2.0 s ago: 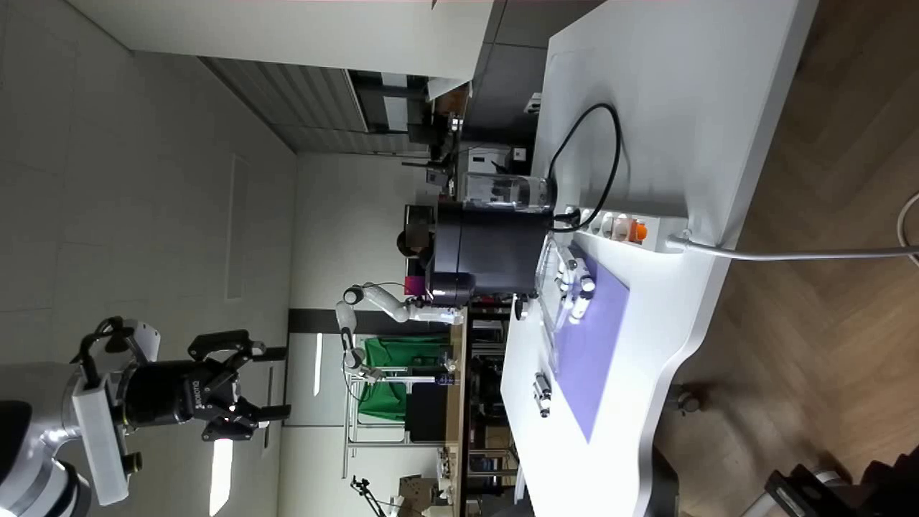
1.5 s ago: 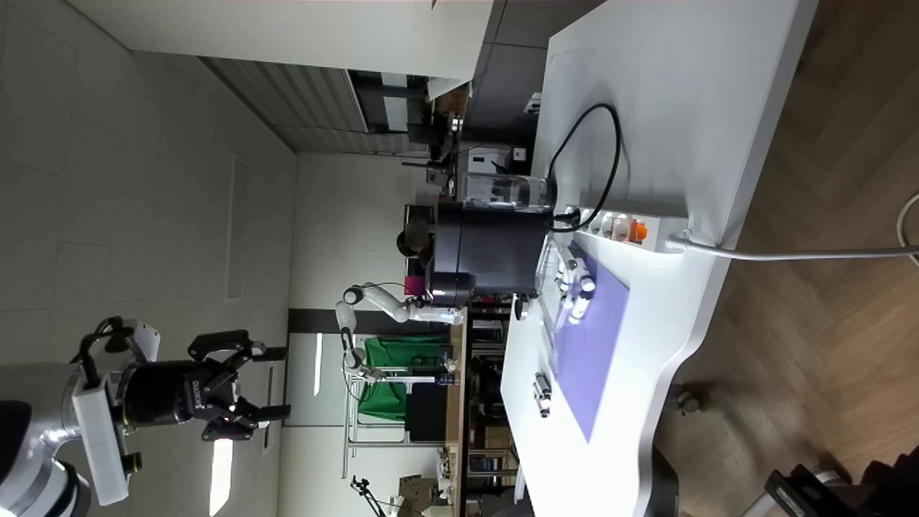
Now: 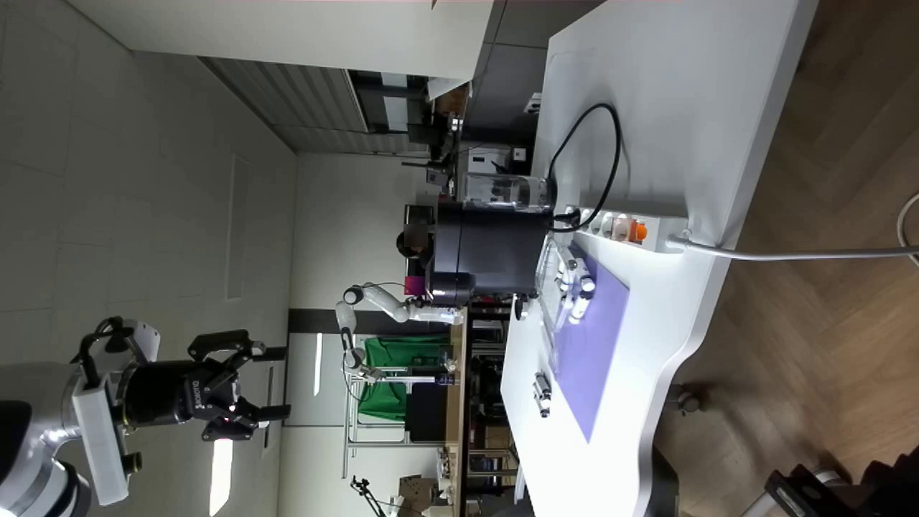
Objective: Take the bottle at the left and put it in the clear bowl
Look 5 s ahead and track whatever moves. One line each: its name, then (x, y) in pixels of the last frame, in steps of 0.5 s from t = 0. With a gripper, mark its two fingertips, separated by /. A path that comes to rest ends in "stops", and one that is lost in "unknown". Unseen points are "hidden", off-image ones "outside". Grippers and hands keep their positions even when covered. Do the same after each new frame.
robot gripper: (286, 353)/(290, 411) (304, 346)/(307, 401) (323, 339)/(325, 392) (353, 341)/(354, 393) (432, 378)/(431, 433) (448, 387)/(447, 440) (451, 387)/(449, 440) (463, 368)/(460, 409) (476, 375)/(468, 416) (495, 387)/(484, 426) (514, 400)/(501, 436)

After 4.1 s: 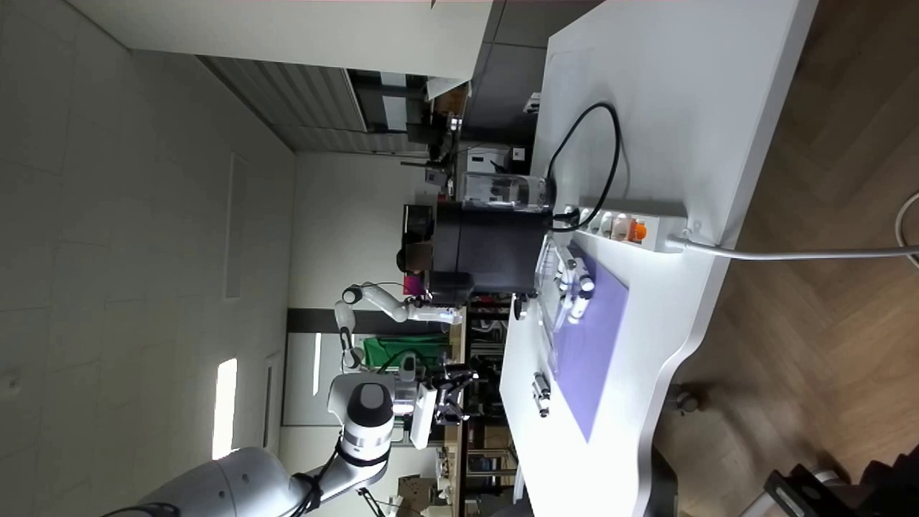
small white bottle: (543, 406) (543, 406) (543, 406) (543, 406) (543, 407) (542, 410) (541, 416) (533, 413) (513, 395) (506, 372) (514, 344)
robot gripper: (478, 376)/(470, 418) (497, 389)/(486, 427) (516, 401)/(503, 437) (530, 404)/(516, 437) (537, 402)/(524, 432) (541, 407)/(530, 433) (543, 418)/(536, 434) (537, 417)/(534, 428) (517, 394)/(516, 405) (509, 369)/(510, 381) (516, 341)/(517, 353)

